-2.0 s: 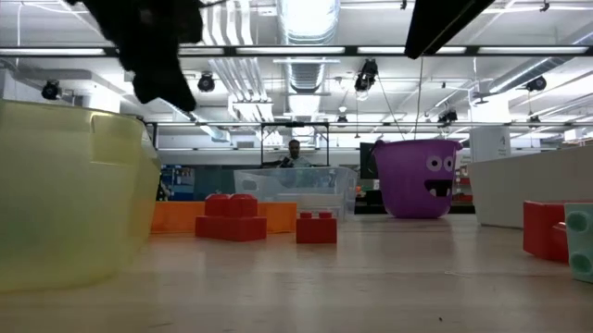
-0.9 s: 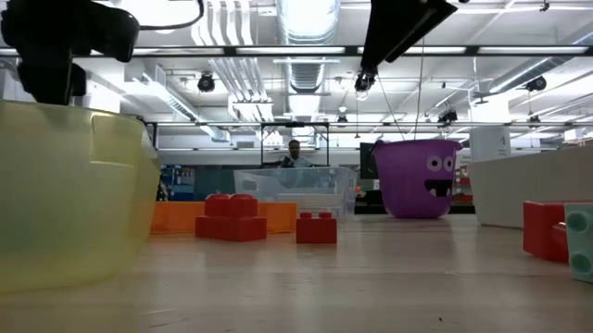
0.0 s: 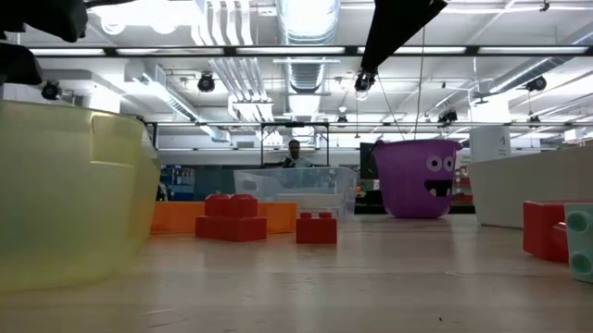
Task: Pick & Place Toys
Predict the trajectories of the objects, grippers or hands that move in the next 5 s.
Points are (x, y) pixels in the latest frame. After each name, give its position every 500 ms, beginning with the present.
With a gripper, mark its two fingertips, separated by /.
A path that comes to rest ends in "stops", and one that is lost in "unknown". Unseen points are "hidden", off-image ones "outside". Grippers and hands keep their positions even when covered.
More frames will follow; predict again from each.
robot's right gripper: (367, 69)/(381, 58) (363, 68)/(378, 58) (360, 66)/(375, 57) (355, 65)/(372, 57) (353, 64)/(371, 57) (346, 61)/(366, 56) (345, 60)/(365, 56) (338, 57)/(360, 55) (336, 56)/(358, 54) (332, 53)/(355, 53) (331, 53)/(355, 53)

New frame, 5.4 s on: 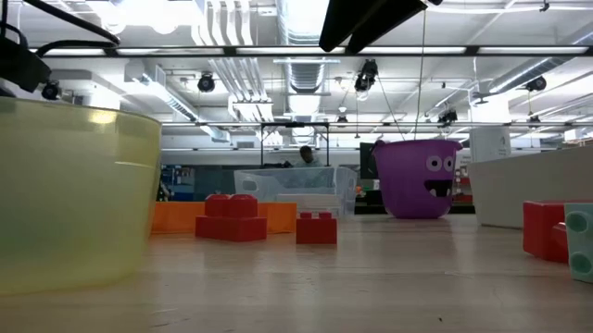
orange foam die: hidden hidden hidden hidden (68, 41) (117, 0) (125, 0) (124, 0) hidden hidden hidden
robot's left gripper: outside outside outside (5, 118)/outside (83, 27)/outside outside outside outside outside outside outside
robot's right gripper: (326, 50)/(351, 52) (323, 48)/(349, 51) (322, 48)/(348, 51) (322, 47)/(348, 51) (316, 43)/(344, 49) (313, 41)/(342, 48) (276, 18)/(310, 29) outside outside outside outside

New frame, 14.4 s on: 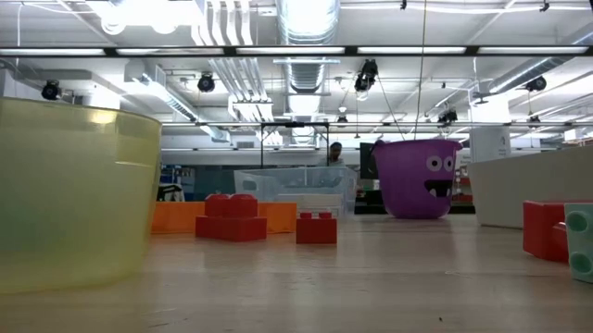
orange foam die: hidden hidden hidden hidden hidden hidden hidden hidden hidden (331, 71) (402, 71)
robot's right gripper: outside outside outside outside outside outside outside (161, 8)/(172, 17) (264, 53)/(271, 58) (346, 50)/(352, 53) (429, 51)/(434, 52)

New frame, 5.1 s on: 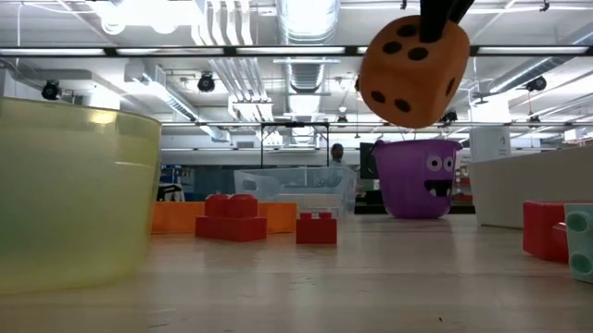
orange foam die: (414, 71) (435, 65) (530, 73) (578, 102) (591, 123) (591, 136) (591, 148) (591, 164) (591, 178) (591, 187) (591, 187)
white plastic bin: (565, 189) (565, 189) (565, 189) (568, 189) (571, 189) (575, 189) stops
robot's right gripper: (431, 45)/(436, 48) (450, 34)/(455, 38) (546, 35)/(551, 38) outside outside outside outside outside outside outside outside

